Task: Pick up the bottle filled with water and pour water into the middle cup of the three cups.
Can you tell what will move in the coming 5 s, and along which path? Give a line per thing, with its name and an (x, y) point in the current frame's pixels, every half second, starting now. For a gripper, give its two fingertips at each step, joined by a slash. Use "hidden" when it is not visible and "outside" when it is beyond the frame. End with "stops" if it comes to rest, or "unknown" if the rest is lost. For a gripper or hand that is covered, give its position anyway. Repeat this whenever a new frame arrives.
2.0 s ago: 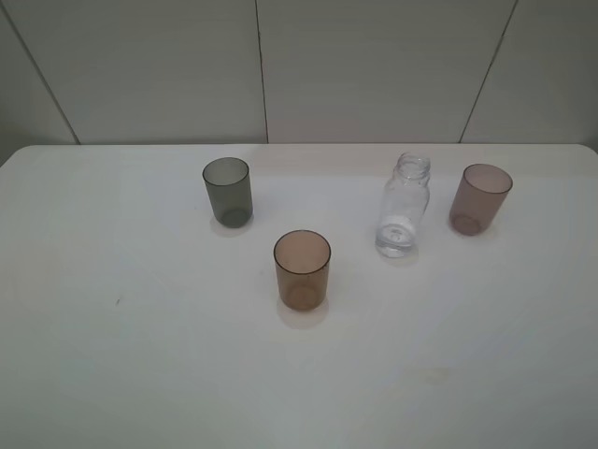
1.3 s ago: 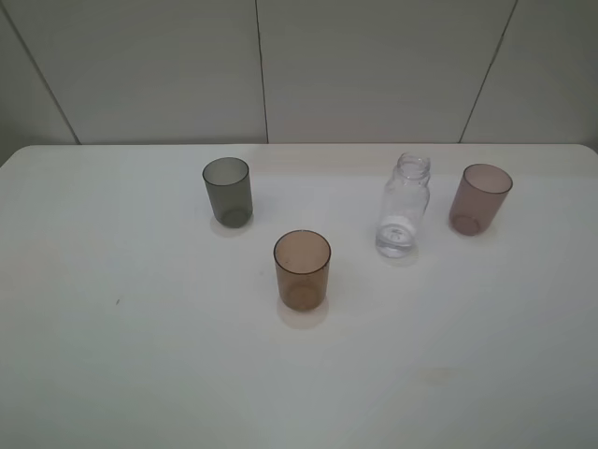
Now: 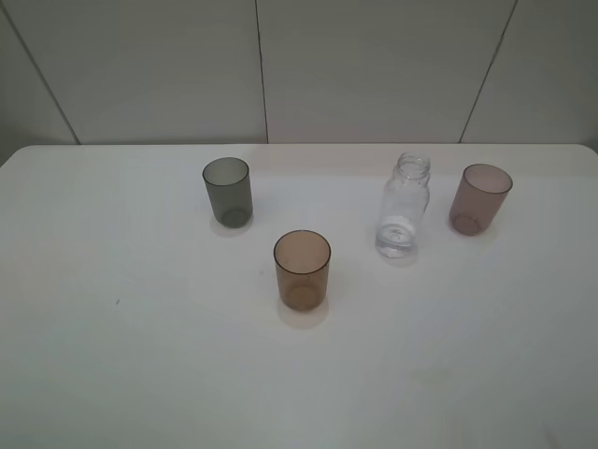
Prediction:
clear plastic bottle: (403, 206) (403, 206) (403, 206) (403, 206) (403, 206) (403, 206) (403, 206) (403, 202) (413, 191) (425, 178) (436, 166)
black robot gripper: outside (511, 98)/(580, 74) (406, 182)/(479, 159) (411, 218)/(480, 198) (389, 248)/(450, 230) (381, 224)/(441, 206) (370, 216)/(427, 201) (372, 212)/(419, 201) (379, 203)/(425, 192) (387, 193)/(434, 180) (395, 182)/(444, 168)

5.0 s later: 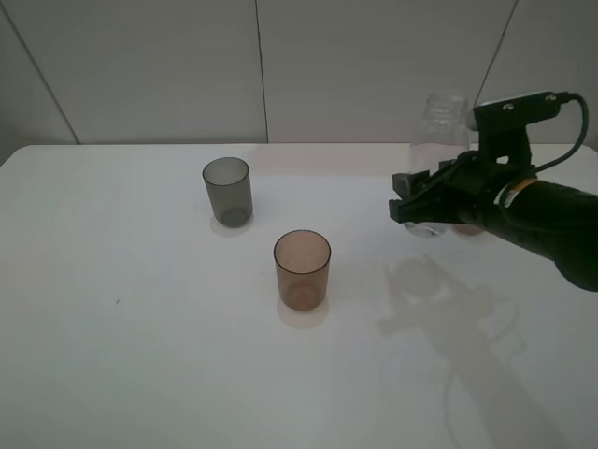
clear plastic bottle: (436, 166) (430, 205) (419, 218) (405, 216) (390, 218) (382, 210) (378, 200) (379, 201) (381, 204) (380, 202) (375, 195)
black robot gripper: (395, 182)/(444, 168) (390, 228)/(435, 204) (389, 246)/(428, 211) (388, 250)/(419, 201) (382, 256)/(401, 184) (380, 251)/(389, 169) (380, 243)/(381, 157) (384, 244)/(378, 160) (388, 247)/(376, 165) (390, 246)/(369, 167) (389, 237)/(358, 162)

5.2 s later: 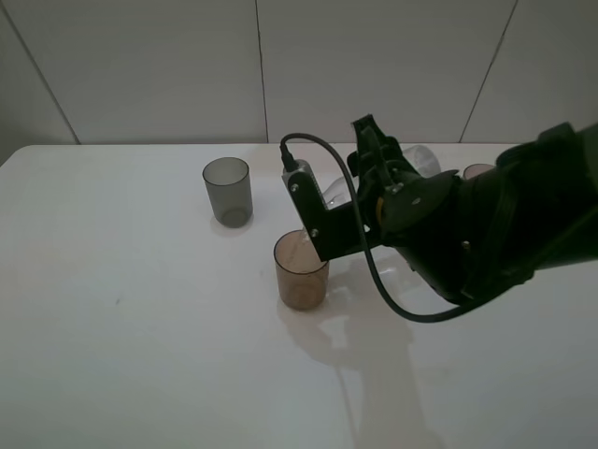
clear plastic bottle: (373, 190) (375, 188) (377, 187) (373, 184) (365, 179) (359, 181) (342, 185) (332, 166) (365, 134) (360, 164) (356, 185)
black robot gripper: (387, 231)/(353, 159) (390, 229)/(353, 159) (393, 228)/(352, 159) (390, 224)/(347, 157) (383, 218)/(337, 153) (379, 219)/(330, 157) (356, 227)/(318, 159) (333, 200)/(346, 128) (338, 162)/(371, 125) (328, 184)/(362, 163) (325, 200)/(358, 180)

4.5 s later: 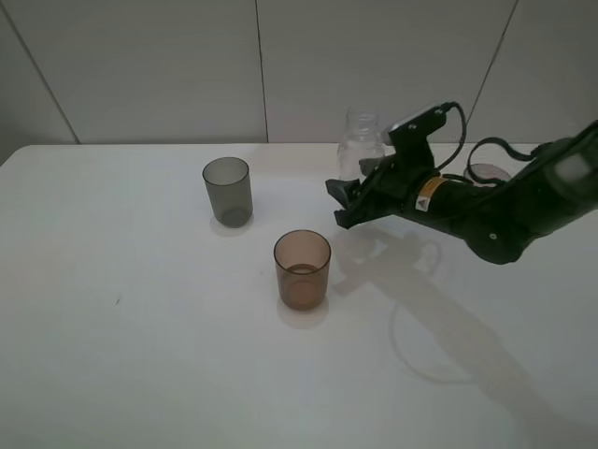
clear plastic bottle: (360, 166) (356, 185) (355, 196) (357, 203) stops
black robot gripper: (328, 185)/(362, 165) (325, 200)/(358, 181) (323, 207)/(360, 185) (316, 175)/(367, 145) (344, 121)/(408, 104) (462, 153)/(529, 122) outside outside outside outside outside

